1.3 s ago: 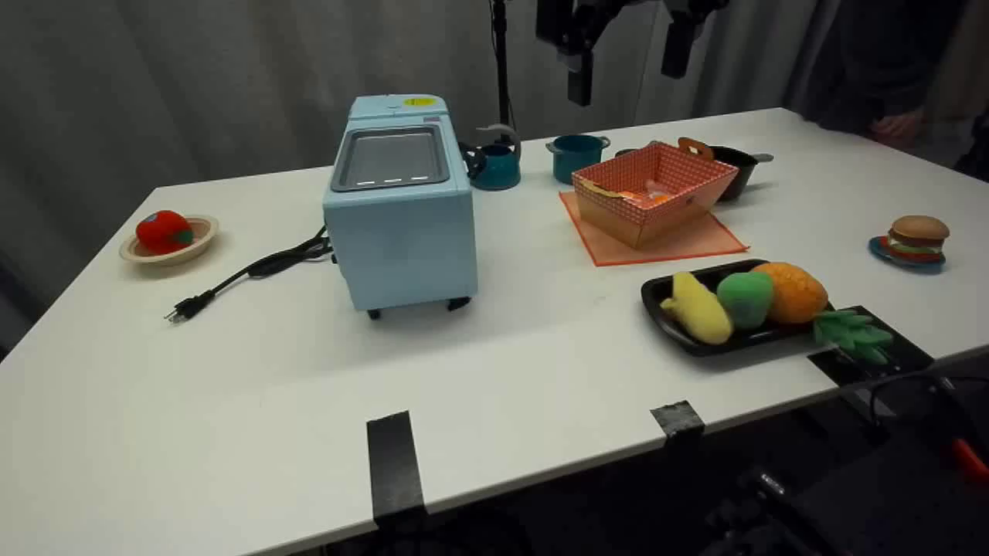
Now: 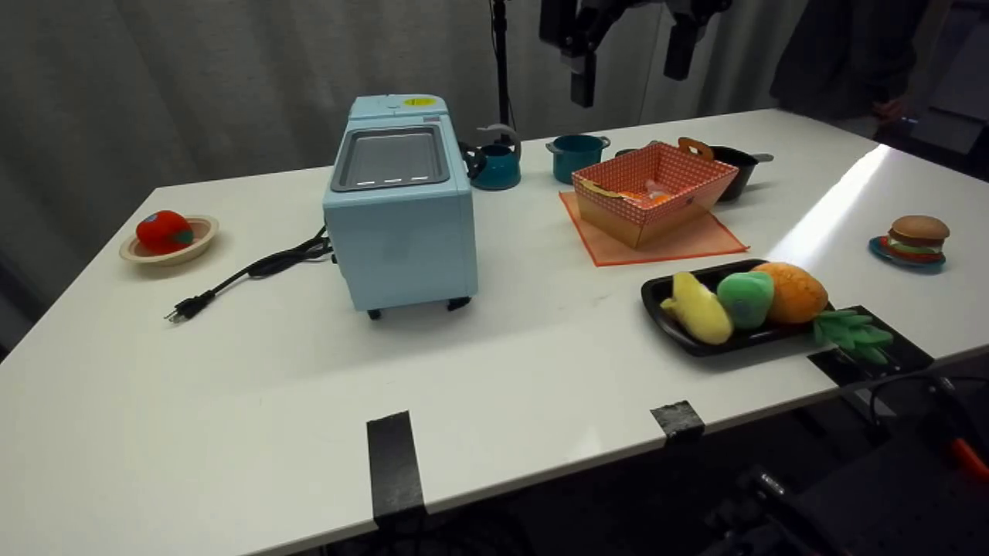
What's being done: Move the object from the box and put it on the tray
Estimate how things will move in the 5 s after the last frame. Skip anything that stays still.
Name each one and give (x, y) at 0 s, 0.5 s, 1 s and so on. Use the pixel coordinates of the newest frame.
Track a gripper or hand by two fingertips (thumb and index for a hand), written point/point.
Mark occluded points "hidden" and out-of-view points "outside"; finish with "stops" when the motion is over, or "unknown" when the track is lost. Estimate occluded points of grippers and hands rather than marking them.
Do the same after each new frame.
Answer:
plush watermelon slice: (629, 205) (629, 205) (629, 205) (629, 205) (629, 205) (629, 205) (629, 205) (626, 205) (622, 207) (619, 207) (622, 187)
human hand: (875, 110)/(882, 119) (946, 108)/(953, 114) outside outside outside outside outside outside outside outside outside
gripper: (673, 78)/(586, 103) (699, 68)/(624, 93) (704, 68)/(648, 91) (672, 88)/(627, 107) (654, 120)/(613, 134) (644, 156)/(605, 165) (641, 181)/(602, 189) (643, 199)/(604, 206) (641, 211)/(607, 216) (618, 216)/(606, 217) (620, 203)/(614, 203)

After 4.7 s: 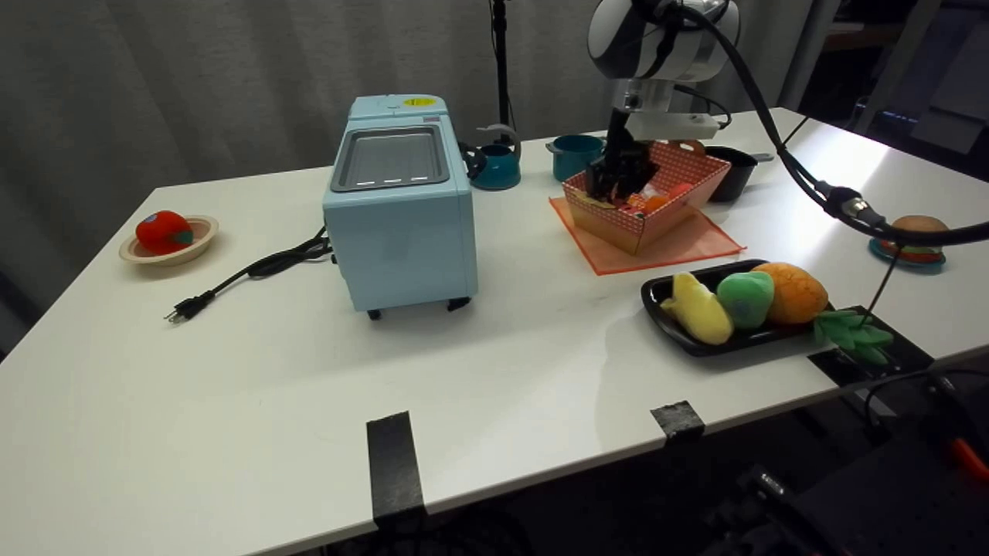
plush watermelon slice: (618, 207) (624, 177) (655, 108) (710, 99) (752, 154) (771, 211) (767, 235) (756, 244) (744, 252) (737, 258) (737, 258)
gripper: (615, 215)/(608, 216) (627, 182)/(621, 183) (658, 112)/(651, 112) (712, 100)/(705, 100) (756, 158)/(749, 158) (776, 214)/(769, 215) (767, 238)/(759, 239) (773, 234)/(738, 241) (781, 197)/(726, 207) (785, 144)/(728, 153) (792, 103)/(733, 111)

